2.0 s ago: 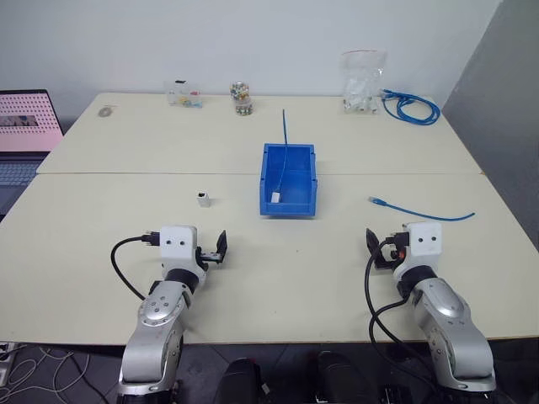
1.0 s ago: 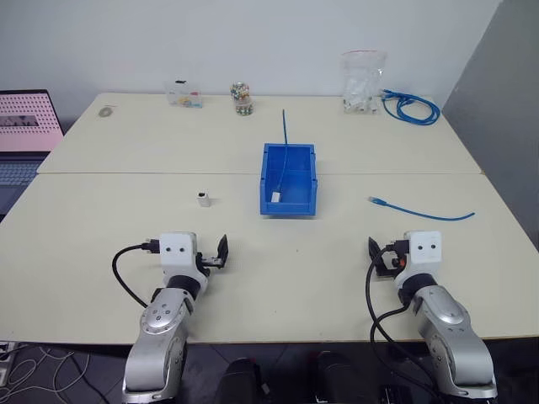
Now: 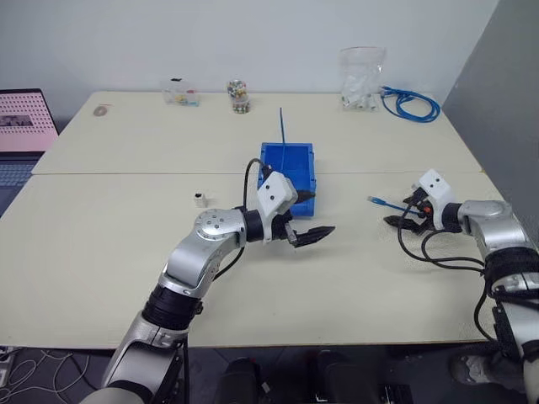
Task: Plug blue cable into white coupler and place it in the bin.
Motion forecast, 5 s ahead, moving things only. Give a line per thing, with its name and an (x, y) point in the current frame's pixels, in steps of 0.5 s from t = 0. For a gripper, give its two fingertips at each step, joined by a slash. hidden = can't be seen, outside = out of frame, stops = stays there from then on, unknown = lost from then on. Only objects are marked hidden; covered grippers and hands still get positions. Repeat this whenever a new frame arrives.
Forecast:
short blue network cable: (421, 214) (415, 221) (408, 231) (401, 241) (313, 283) (301, 281) (299, 284) (299, 282) (301, 282) (309, 270) (343, 218)
left gripper: (316, 194)/(335, 227) (311, 206)/(329, 240) (305, 219)/(322, 255) (299, 232)/(315, 269) (209, 311)/(242, 338) (201, 301)/(239, 326) (231, 243)/(243, 282) (249, 260)/(243, 295) (253, 261)/(249, 281) (259, 268)/(259, 274) (294, 250)/(295, 253)
right gripper: (383, 219)/(403, 200) (383, 223)/(396, 208) (380, 226)/(387, 217) (377, 230)/(379, 226) (287, 280)/(288, 277) (275, 287)/(275, 274) (301, 268)/(304, 246) (327, 289)/(338, 265) (329, 289)/(344, 267) (330, 290)/(342, 271) (324, 293)/(330, 282)

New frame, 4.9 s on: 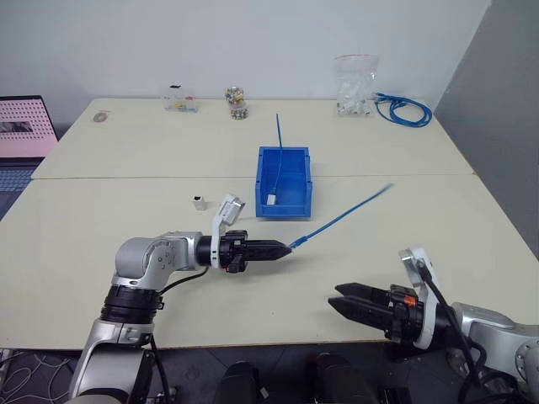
short blue network cable: (341, 216) (351, 225) (351, 226) (352, 220) (363, 209) (376, 199) (381, 195) (386, 197) (387, 198) (379, 190) (371, 182)
white coupler: (200, 203) (200, 203) (202, 201) (202, 201) (203, 200) (204, 199) (209, 198) (209, 198) (215, 205) (248, 241) (281, 277)
left gripper: (291, 247)/(292, 251) (306, 258)/(307, 261) (304, 260)/(305, 263) (302, 264)/(303, 268) (262, 250)/(275, 256) (211, 231)/(238, 238) (185, 210)/(221, 210) (191, 203)/(222, 203) (207, 206)/(228, 207) (246, 241)/(259, 247) (284, 275)/(290, 287)
right gripper: (328, 300)/(334, 287) (309, 264)/(312, 262) (303, 256)/(307, 253) (304, 252)/(307, 249) (316, 240)/(318, 237) (328, 229)/(330, 226) (329, 230)/(332, 227) (332, 233)/(334, 230) (333, 236)/(335, 232) (324, 240)/(327, 235) (315, 244)/(318, 238)

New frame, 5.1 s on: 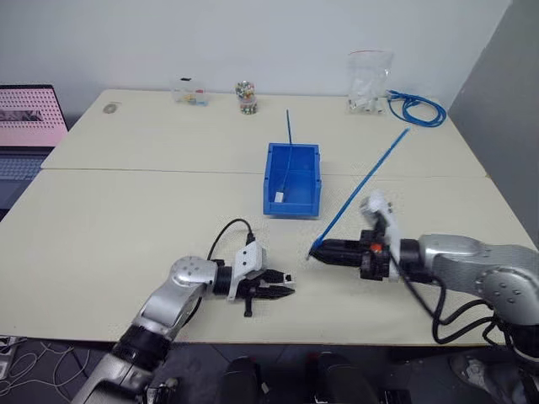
short blue network cable: (357, 190) (333, 206) (310, 211) (295, 211) (281, 213) (264, 215) (259, 213) (265, 210) (264, 212) (245, 220) (242, 220)
right gripper: (308, 253)/(312, 247) (298, 269)/(302, 261) (292, 277)/(294, 267) (289, 278)/(291, 268) (288, 279)/(290, 268) (285, 279)/(288, 268) (282, 279)/(285, 270) (283, 274)/(285, 266) (283, 275)/(284, 266) (280, 281)/(281, 269) (281, 280)/(282, 268)

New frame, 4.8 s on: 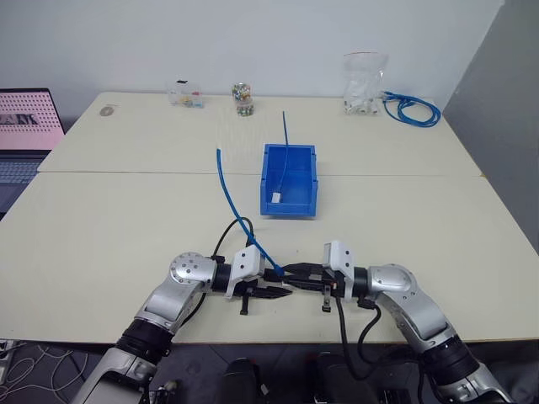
short blue network cable: (240, 221) (244, 219) (246, 219) (244, 222) (304, 220) (316, 219) (313, 218) (309, 217) (316, 219) stops

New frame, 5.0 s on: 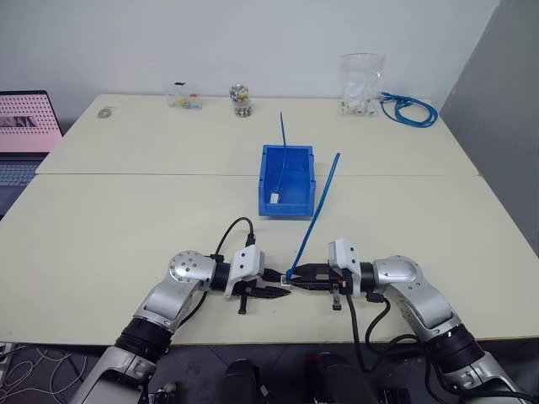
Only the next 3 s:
short blue network cable: (314, 219) (304, 219) (306, 219) (307, 220) (317, 216) (320, 165) (319, 146)
white coupler: (286, 281) (284, 282) (284, 283) (285, 284) (288, 281) (289, 222) (288, 199)
left gripper: (287, 279)/(291, 293) (286, 280)/(290, 293) (285, 275)/(289, 293) (285, 270)/(289, 293) (282, 258)/(288, 289) (250, 215)/(277, 233) (238, 199)/(273, 211)
right gripper: (286, 281)/(288, 270) (282, 282)/(285, 272) (283, 282)/(286, 272) (283, 281)/(286, 272) (286, 276)/(290, 268) (296, 192)/(298, 186) (302, 157)/(302, 152)

